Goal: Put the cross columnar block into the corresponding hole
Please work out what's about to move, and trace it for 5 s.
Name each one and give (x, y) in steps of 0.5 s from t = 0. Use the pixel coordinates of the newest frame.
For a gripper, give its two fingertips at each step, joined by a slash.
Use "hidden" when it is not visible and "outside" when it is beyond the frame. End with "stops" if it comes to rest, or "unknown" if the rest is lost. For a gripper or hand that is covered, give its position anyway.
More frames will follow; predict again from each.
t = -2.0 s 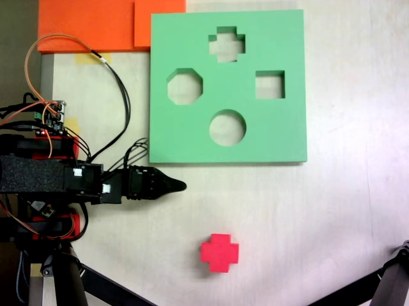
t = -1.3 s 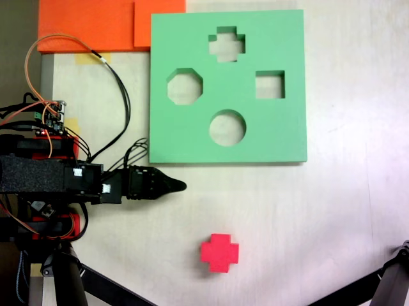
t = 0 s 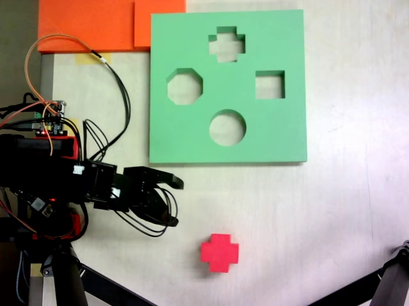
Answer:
red cross-shaped block: (220, 252) (220, 252) (220, 252) (220, 251) (221, 249) (221, 247) (211, 186) (206, 97) (209, 53) (218, 47) (222, 45)
gripper: (186, 212)/(165, 191) (203, 244)/(155, 193) (229, 262)/(178, 209) (240, 267)/(193, 216) (228, 258)/(194, 219) (217, 250)/(189, 217) (211, 212)/(176, 183) (209, 95)/(164, 89) (224, 55)/(179, 55) (232, 51)/(189, 51) (238, 45)/(195, 45)

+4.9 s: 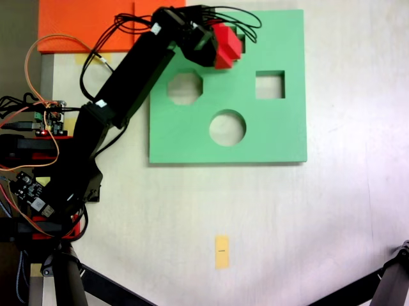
red cross-shaped block: (222, 46) (222, 41) (224, 40) (225, 40) stops
gripper: (236, 48)/(194, 47) (237, 41)/(194, 41) (239, 39)/(197, 39) (239, 41)/(198, 41) (249, 42)/(209, 42) (271, 39)/(208, 38) (260, 32)/(184, 50) (245, 123)/(187, 137) (272, 161)/(210, 162) (243, 169)/(220, 169) (195, 185)/(169, 184)

